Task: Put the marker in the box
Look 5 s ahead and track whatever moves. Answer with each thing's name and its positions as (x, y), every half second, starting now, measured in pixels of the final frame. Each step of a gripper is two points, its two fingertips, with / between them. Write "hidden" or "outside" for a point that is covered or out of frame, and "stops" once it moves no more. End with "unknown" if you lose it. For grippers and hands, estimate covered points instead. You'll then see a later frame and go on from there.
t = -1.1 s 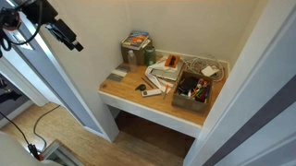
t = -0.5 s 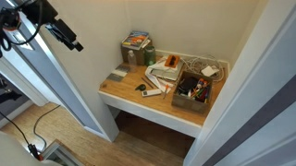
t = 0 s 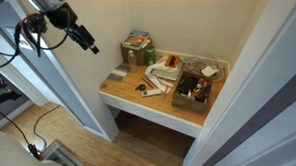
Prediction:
gripper: (97, 52)/(88, 49) (123, 67)/(111, 62) (140, 81)/(127, 76) (150, 87)/(138, 81) (151, 86)/(139, 81) (157, 86)/(145, 83) (165, 89)/(154, 85) (167, 90)/(160, 88) (167, 89)/(163, 88) (167, 91)/(163, 89) (167, 89)/(166, 89)

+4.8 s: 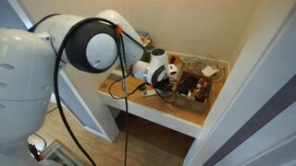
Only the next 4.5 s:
grey marker with orange cap: (166, 91) (171, 85) (177, 78) (188, 80) (196, 87) (197, 90) stops
gripper: (166, 90)/(165, 90) (170, 84)/(168, 84) (176, 74)/(174, 74) (189, 77)/(187, 77) (194, 83)/(192, 82) (199, 87)/(196, 86) (202, 83)/(194, 78) (194, 71)/(181, 64) (179, 67)/(165, 62) (165, 63)/(150, 59)

